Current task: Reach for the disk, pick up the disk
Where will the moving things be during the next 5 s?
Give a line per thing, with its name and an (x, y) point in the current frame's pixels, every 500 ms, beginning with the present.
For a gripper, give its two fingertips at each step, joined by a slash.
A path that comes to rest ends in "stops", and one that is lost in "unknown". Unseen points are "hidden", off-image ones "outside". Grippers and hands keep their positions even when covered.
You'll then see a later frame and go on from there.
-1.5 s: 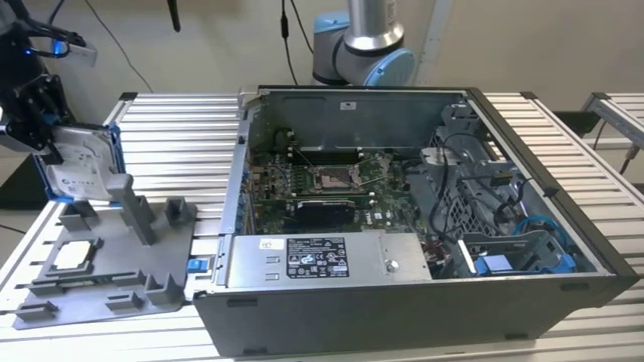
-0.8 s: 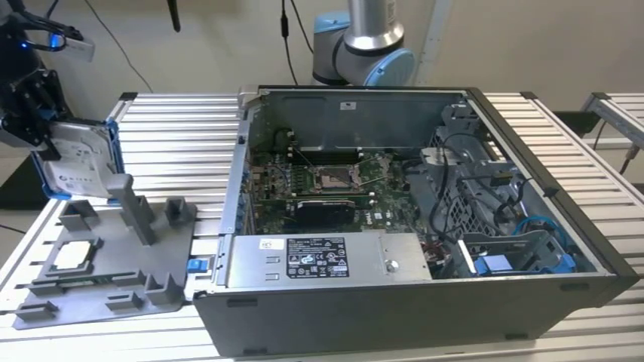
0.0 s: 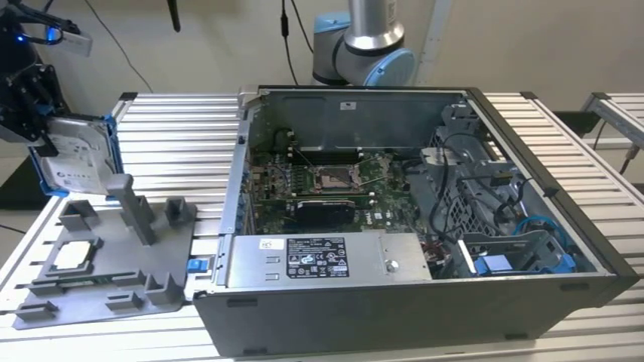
hard disk in blue caddy: (79, 157) (76, 153) (73, 149) (72, 143) (70, 138) (69, 134) (68, 129) (66, 123) (64, 118) (62, 113) (60, 110)
gripper: (58, 148)/(58, 148) (56, 144)/(56, 144) (53, 139)/(53, 139) (51, 134)/(51, 134) (49, 130)/(49, 130) (47, 124)/(47, 124) (45, 119)/(45, 119) (44, 115)/(44, 115) (42, 110)/(42, 110) (39, 105)/(39, 105) (37, 102)/(37, 102)

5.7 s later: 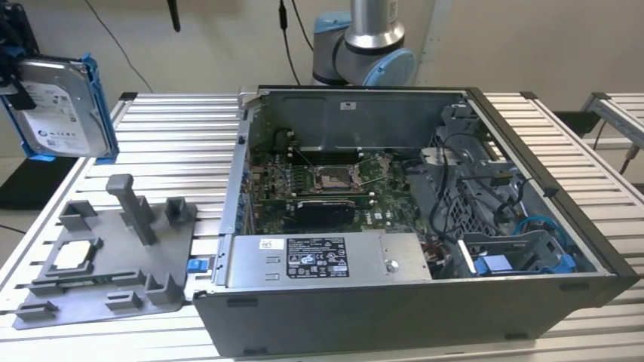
hard disk in blue caddy: (59, 109) (57, 104) (55, 99) (55, 94) (60, 88) (60, 82) (56, 74) (53, 67) (50, 59) stops
gripper: (37, 101)/(37, 101) (34, 98)/(34, 98) (31, 92)/(31, 92) (30, 86)/(30, 86) (36, 84)/(36, 84) (35, 76)/(35, 76) (31, 66)/(31, 66) (26, 58)/(26, 58) (23, 52)/(23, 52) stops

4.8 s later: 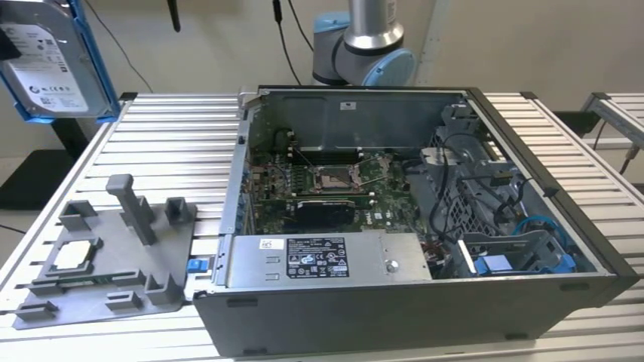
hard disk in blue caddy: (50, 59) (57, 59) (64, 59) (72, 59) (82, 58) (95, 58) (108, 58) (119, 58) (130, 58) (141, 58) (149, 58)
gripper: (23, 51)/(23, 51) (28, 51)/(28, 51) (37, 51)/(37, 51) (45, 51)/(45, 51) (59, 51)/(59, 51) (73, 51)/(73, 51) (85, 52)/(85, 52) (97, 52)/(97, 52) (108, 52)/(108, 52) (118, 52)/(118, 52) (127, 52)/(127, 52)

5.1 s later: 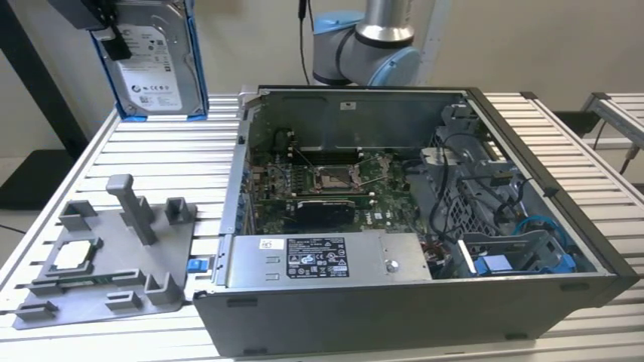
hard disk in blue caddy: (151, 58) (160, 58) (169, 58) (181, 58) (189, 58) (195, 58) (195, 58) (197, 58) (206, 58) (218, 57) (227, 55)
gripper: (129, 52)/(129, 52) (139, 52)/(139, 52) (149, 52)/(149, 52) (160, 52)/(160, 52) (171, 52)/(171, 52) (176, 52)/(176, 52) (177, 52)/(177, 52) (177, 52)/(177, 52) (184, 52)/(184, 52) (199, 52)/(199, 52) (213, 52)/(213, 52)

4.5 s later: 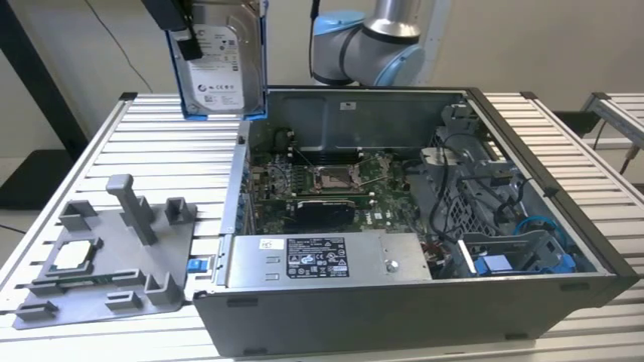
hard disk in blue caddy: (218, 57) (227, 55) (237, 53) (246, 50) (255, 48) (265, 47) (277, 47) (290, 47) (301, 48) (310, 48) (318, 49)
gripper: (199, 52)/(199, 52) (213, 52)/(213, 52) (226, 52)/(226, 52) (227, 43)/(227, 43) (233, 42)/(233, 42) (247, 42)/(247, 42) (257, 42)/(257, 42) (272, 43)/(272, 43) (283, 43)/(283, 43) (292, 44)/(292, 44) (300, 44)/(300, 44)

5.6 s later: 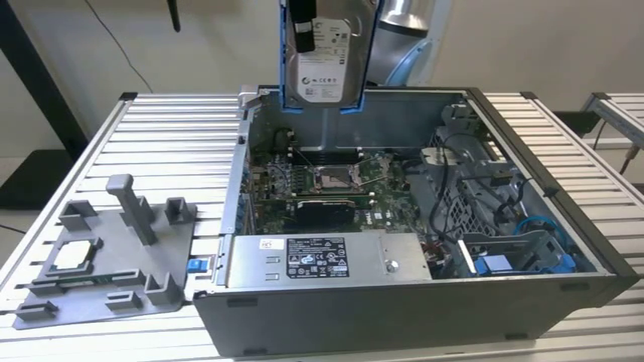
hard disk in blue caddy: (327, 49) (335, 47) (339, 38) (341, 33) (341, 32) (344, 33) (346, 33) (349, 34) stops
gripper: (308, 45)/(308, 45) (316, 42)/(316, 42) (321, 33)/(321, 33) (322, 27)/(322, 27) (322, 27)/(322, 27) (324, 27)/(324, 27) (327, 27)/(327, 27) (331, 28)/(331, 28) stops

